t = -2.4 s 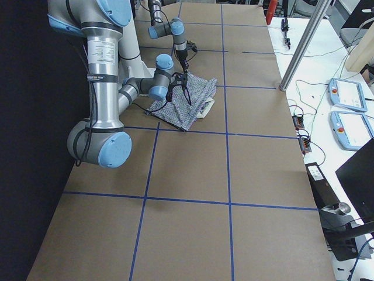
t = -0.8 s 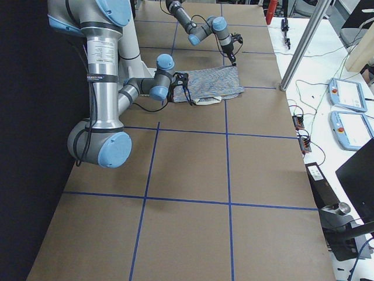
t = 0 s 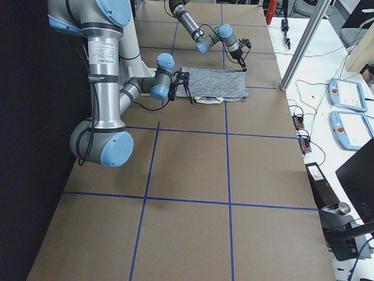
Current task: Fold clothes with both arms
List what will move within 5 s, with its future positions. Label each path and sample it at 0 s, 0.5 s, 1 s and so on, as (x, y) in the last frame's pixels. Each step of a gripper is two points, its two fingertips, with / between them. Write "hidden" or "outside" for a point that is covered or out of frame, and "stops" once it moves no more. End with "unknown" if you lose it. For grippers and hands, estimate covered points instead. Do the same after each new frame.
robot's left gripper: (245, 71)/(245, 72) (246, 63)/(248, 68) (234, 50)/(235, 55) (226, 42)/(227, 48) stops
robot's right gripper: (175, 86)/(173, 99) (177, 88)/(176, 101) (181, 84)/(181, 95) (177, 86)/(180, 95) (176, 91)/(178, 96) (177, 92)/(180, 96) (179, 90)/(181, 93) (178, 91)/(180, 93) (178, 91)/(180, 93) (181, 92)/(181, 92) (184, 93)/(184, 93)

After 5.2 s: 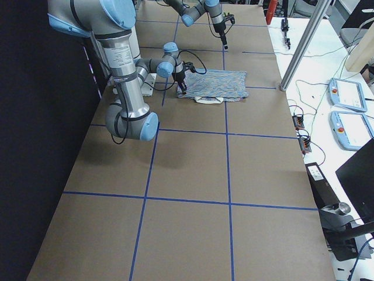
robot's right gripper: (185, 94)/(185, 94) (183, 98)/(183, 98) (180, 104)/(180, 104) (180, 99)/(181, 103) (193, 91)/(196, 99) (197, 93)/(201, 100) (196, 96)/(200, 103) (197, 98)/(201, 105) (200, 107)/(205, 113) (210, 97)/(216, 104) (220, 89)/(226, 95)

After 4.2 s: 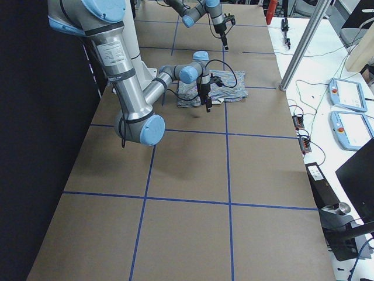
striped shirt: (211, 87) (211, 87) (211, 87) (211, 87) (211, 87) (211, 87) (212, 90) (213, 92) (214, 94) stops
robot's left gripper: (225, 45)/(227, 51) (227, 41)/(228, 47) (228, 38)/(228, 44) (228, 38)/(228, 44) (228, 39)/(228, 45) (228, 39)/(228, 45) (228, 39)/(228, 45) (228, 39)/(228, 45) (226, 40)/(227, 45) (203, 57)/(207, 62) (186, 70)/(191, 75)
robot's right gripper: (203, 105)/(209, 112) (216, 91)/(222, 98) (221, 90)/(227, 96) (221, 95)/(227, 101) (221, 95)/(226, 101) (221, 97)/(227, 102) (226, 107)/(233, 113) (231, 110)/(238, 116) (232, 101)/(238, 109) (226, 92)/(230, 102) (220, 91)/(222, 102)

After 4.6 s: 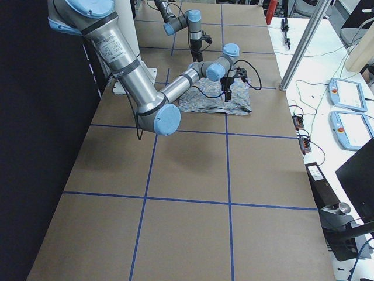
robot's left gripper: (195, 63)/(199, 68) (185, 71)/(190, 76) (183, 72)/(188, 77) (183, 73)/(188, 79) (184, 74)/(188, 79) (187, 77)/(187, 78) (187, 75)/(187, 75) (186, 72)/(186, 72) stops
robot's right gripper: (223, 91)/(226, 102) (220, 91)/(222, 102) (220, 91)/(222, 102) (220, 90)/(222, 102) (220, 91)/(221, 102) (219, 91)/(221, 103) (216, 91)/(217, 102) (201, 83)/(196, 94) (188, 84)/(179, 92) (188, 92)/(177, 98) (188, 95)/(177, 100)

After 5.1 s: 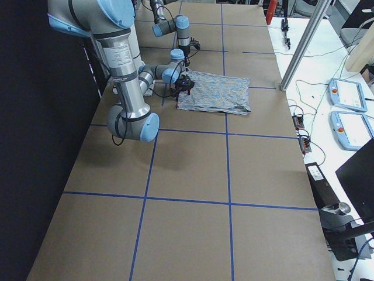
striped shirt: (214, 95) (214, 94) (214, 94) (214, 93) (213, 92) (205, 88) (203, 87) (205, 87) (208, 87) (213, 88) (216, 88)
robot's left gripper: (186, 72)/(186, 72) (186, 72)/(186, 72) (186, 72)/(186, 72) (186, 72)/(186, 72) (185, 71)/(185, 71) (175, 65)/(175, 66) (169, 61)/(169, 61) (184, 60)/(184, 60) (197, 64)/(197, 64) (213, 64)/(214, 65) (230, 57)/(235, 60)
robot's right gripper: (188, 95)/(177, 100) (186, 96)/(177, 101) (186, 96)/(179, 99) (184, 97)/(183, 97) (184, 95)/(184, 95) (177, 87)/(176, 87) (172, 85)/(172, 85) (187, 82)/(186, 83) (201, 83)/(200, 84) (217, 85)/(217, 85) (242, 86)/(238, 92)

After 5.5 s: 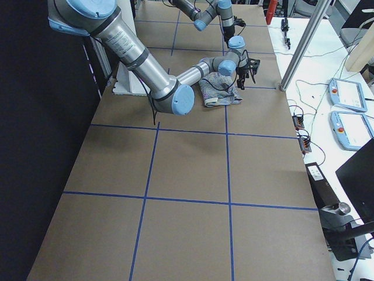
robot's left gripper: (229, 50)/(235, 53) (228, 38)/(232, 42) (227, 34)/(231, 39) (227, 34)/(231, 39) (227, 34)/(231, 39) (231, 25)/(234, 30) (235, 2)/(235, 8) outside outside outside outside
robot's right gripper: (247, 79)/(243, 90) (235, 81)/(236, 91) (227, 91)/(231, 97) (233, 97)/(238, 102) (245, 100)/(251, 107) (255, 103)/(261, 114) (248, 123)/(256, 137) (222, 163)/(229, 183) (202, 185)/(207, 207) (199, 187)/(203, 210) (199, 187)/(202, 210)

